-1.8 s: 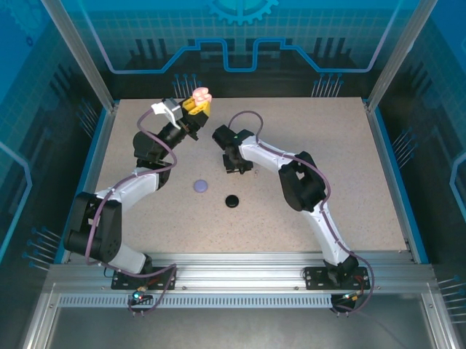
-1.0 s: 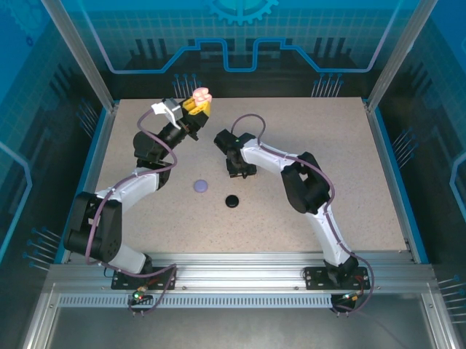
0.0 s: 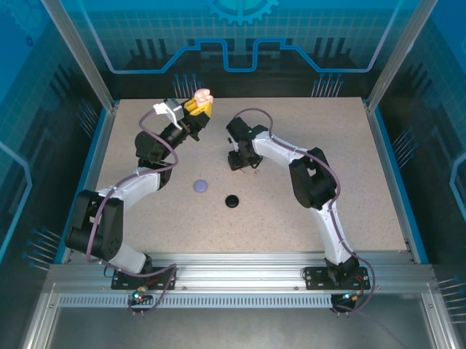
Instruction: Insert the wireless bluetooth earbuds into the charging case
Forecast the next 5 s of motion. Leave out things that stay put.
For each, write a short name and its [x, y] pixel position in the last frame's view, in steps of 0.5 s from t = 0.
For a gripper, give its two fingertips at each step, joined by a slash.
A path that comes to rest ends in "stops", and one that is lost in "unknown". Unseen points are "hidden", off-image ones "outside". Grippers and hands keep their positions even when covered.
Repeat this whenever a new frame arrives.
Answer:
pink charging case: [203, 97] [204, 97] [205, 97] [206, 98] [206, 98] [206, 99] [207, 99] [207, 99] [214, 101] [236, 105] [238, 106]
pink earbud: [241, 171] hidden hidden hidden hidden hidden hidden hidden hidden [244, 103] [241, 106]
robot's left gripper: [205, 100]/[209, 104] [206, 101]/[210, 104] [207, 101]/[211, 104] [207, 101]/[211, 104] [208, 101]/[212, 105] [209, 102]/[212, 105] [209, 102]/[212, 105] [209, 102]/[212, 105] [215, 104]/[218, 107] [237, 107]/[240, 112] [243, 109]/[246, 114]
robot's right gripper: [235, 167]/[245, 164] [232, 171]/[241, 167] [234, 171]/[241, 168] [233, 174]/[239, 171] [234, 175]/[240, 172] [234, 174]/[238, 173] [238, 175]/[239, 174] [246, 147]/[247, 147] [259, 107]/[261, 107] [248, 92]/[250, 92] [240, 104]/[242, 103]

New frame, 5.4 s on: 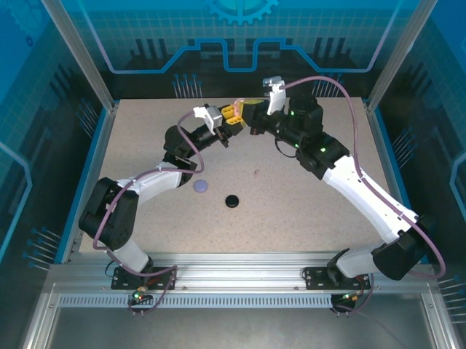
pink charging case: [240, 106] [242, 106] [242, 105] [242, 105] [241, 104] [240, 102] [225, 99] [224, 101] [224, 103] stops
pink earbud: [240, 109] [241, 108] [240, 108] [239, 108] [238, 106] [237, 104] [223, 101] [222, 103] [221, 105] stops
robot's left gripper: [243, 109]/[246, 114] [244, 108]/[247, 113] [244, 108]/[247, 113] [243, 108]/[247, 113] [243, 106]/[246, 111] [240, 105]/[244, 109] [226, 102]/[230, 106] [224, 103]/[228, 107] stops
robot's right gripper: [242, 105]/[243, 104] [243, 105]/[245, 104] [242, 105]/[243, 104] [240, 108]/[242, 107] [235, 104]/[247, 100] [255, 90]/[270, 89] [262, 129]/[277, 133] [246, 146]/[261, 149] [244, 155]/[258, 157] [245, 159]/[257, 160] [249, 166]/[259, 167]

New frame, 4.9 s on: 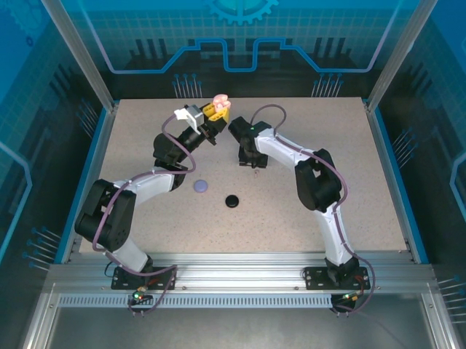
pink charging case: [221, 103] [220, 103] [220, 103] [220, 103] [220, 104] [219, 103] [219, 103] [219, 103] [222, 104] [231, 103] [236, 104]
pink earbud: [219, 105] [218, 105] [218, 105] [218, 106] [218, 106] [217, 105] [217, 105] [217, 106] [220, 106] [229, 105] [234, 107]
robot's left gripper: [222, 105]/[226, 109] [221, 106]/[225, 110] [220, 106]/[224, 109] [220, 106]/[224, 110] [220, 106]/[224, 110] [220, 106]/[224, 110] [220, 106]/[224, 110] [220, 106]/[224, 110] [222, 105]/[226, 109] [234, 106]/[238, 110] [244, 109]/[247, 114]
robot's right gripper: [248, 164]/[259, 165] [251, 171]/[260, 172] [251, 172]/[258, 173] [251, 172]/[256, 173] [249, 171]/[257, 172] [250, 173]/[257, 172] [251, 173]/[255, 172] [257, 172]/[261, 172] [260, 132]/[264, 132] [268, 96]/[272, 97] [257, 93]/[260, 94]

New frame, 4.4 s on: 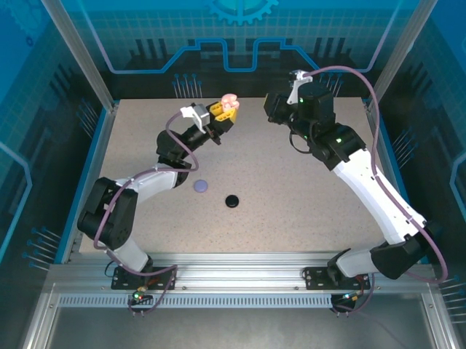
pink charging case: [230, 103] [235, 104] [241, 106] [242, 107] [243, 107] [244, 108] [245, 108] [245, 117] [247, 118] [246, 131] [245, 144]
pink earbud: [228, 105] [233, 106] [239, 108] [240, 109] [240, 110] [241, 110] [242, 111] [243, 119] [244, 119] hidden hidden
pink earbud: hidden hidden hidden hidden hidden hidden [249, 110] [250, 118] [251, 119] hidden hidden
robot's left gripper: [231, 105]/[235, 110] [244, 110]/[247, 114] [244, 109]/[247, 114] [245, 109]/[248, 114] [245, 109]/[248, 114] [245, 110]/[248, 114] [245, 111]/[248, 116] [246, 119]/[249, 124] [247, 120]/[250, 125] [250, 124]/[253, 128] [245, 139]/[248, 142]
robot's right gripper: [269, 99]/[272, 99] [258, 93]/[262, 94] [247, 97]/[251, 98] [246, 99]/[249, 100] [245, 103]/[248, 103] [242, 102]/[253, 104] [251, 82]/[266, 85] [242, 88]/[251, 90] [240, 103]/[242, 104] [252, 115]/[258, 115] [275, 130]/[285, 133]

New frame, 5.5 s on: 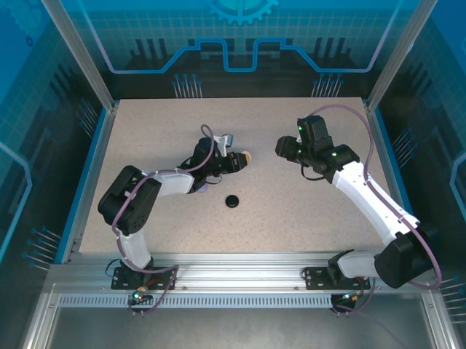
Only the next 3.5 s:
pink charging case: [245, 157] hidden [248, 175] stops
robot's left gripper: [245, 161]/[248, 160] [244, 173]/[247, 171] [241, 176]/[247, 174] [233, 174]/[242, 171] [208, 131]/[229, 131] [173, 136]/[200, 142] [154, 155]/[180, 158] [155, 165]/[180, 167]
robot's right gripper: [280, 146]/[292, 150] [286, 149]/[299, 153] [288, 147]/[303, 151] [290, 143]/[312, 150] [308, 139]/[335, 146] [326, 158]/[353, 163] [312, 165]/[338, 165] [298, 170]/[322, 165]

